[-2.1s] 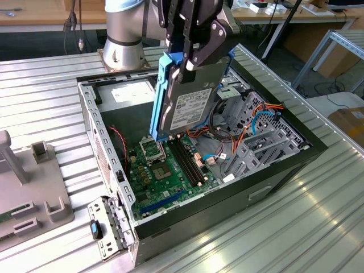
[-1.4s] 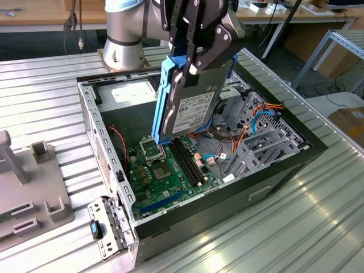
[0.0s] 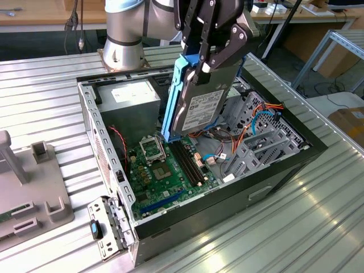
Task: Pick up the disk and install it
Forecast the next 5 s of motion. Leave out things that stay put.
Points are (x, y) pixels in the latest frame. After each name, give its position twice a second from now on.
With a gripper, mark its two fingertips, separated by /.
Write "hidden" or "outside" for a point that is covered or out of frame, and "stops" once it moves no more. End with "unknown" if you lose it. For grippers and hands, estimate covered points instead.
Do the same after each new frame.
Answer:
hard disk in blue caddy: (201, 97) (209, 95) (219, 93) (227, 92) (238, 90) (246, 89) (253, 93) (260, 100) (266, 103) (273, 104) (279, 102)
gripper: (191, 69)/(201, 81) (202, 67)/(213, 79) (215, 65)/(226, 76) (223, 63)/(234, 74) (235, 61)/(245, 72) (246, 60)/(257, 70) (253, 65)/(264, 75) (265, 77)/(277, 88) (270, 78)/(283, 90) (278, 78)/(290, 88) (286, 77)/(298, 87)

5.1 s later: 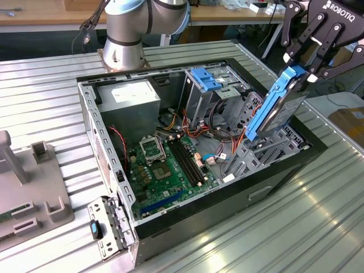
hard disk in blue caddy: (280, 102) (283, 106) (283, 107) (284, 108) (285, 109) (282, 110) (281, 111) (280, 112) (279, 113) (278, 115) (278, 116)
gripper: (287, 77)/(299, 88) (288, 81)/(300, 92) (289, 83)/(301, 93) (290, 83)/(302, 93) (290, 85)/(301, 95) (286, 87)/(297, 97) (284, 87)/(296, 98) (283, 89)/(295, 99) (283, 90)/(294, 100) (282, 91)/(293, 102) (281, 93)/(292, 103)

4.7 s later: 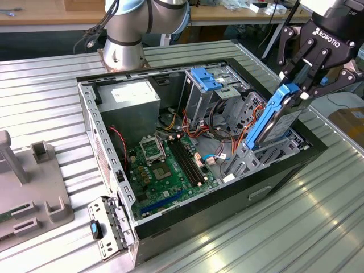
hard disk in blue caddy: (278, 116) (278, 116) (277, 118) (274, 122) (271, 126) (269, 129) (268, 132) (267, 133) (262, 140) (258, 147) (257, 149)
gripper: (282, 92)/(293, 102) (281, 93)/(292, 103) (280, 95)/(291, 105) (277, 100)/(287, 110) (272, 108)/(282, 118) (270, 111)/(280, 121) (271, 111)/(281, 121) (269, 114)/(279, 124) (268, 116)/(277, 126) stops

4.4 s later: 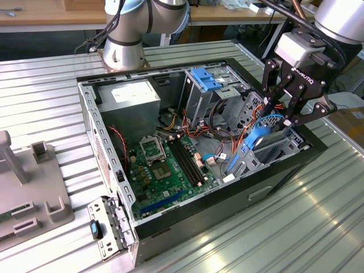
hard disk in blue caddy: (258, 146) (257, 148) (256, 150) stops
gripper: (267, 114)/(279, 127) (267, 115)/(279, 127) (267, 114)/(279, 127) (271, 113)/(283, 126) (273, 112)/(285, 124) (273, 112)/(285, 124) (273, 112)/(285, 124) (275, 111)/(287, 124) (278, 110)/(290, 122) (279, 110)/(291, 122) (280, 109)/(293, 120)

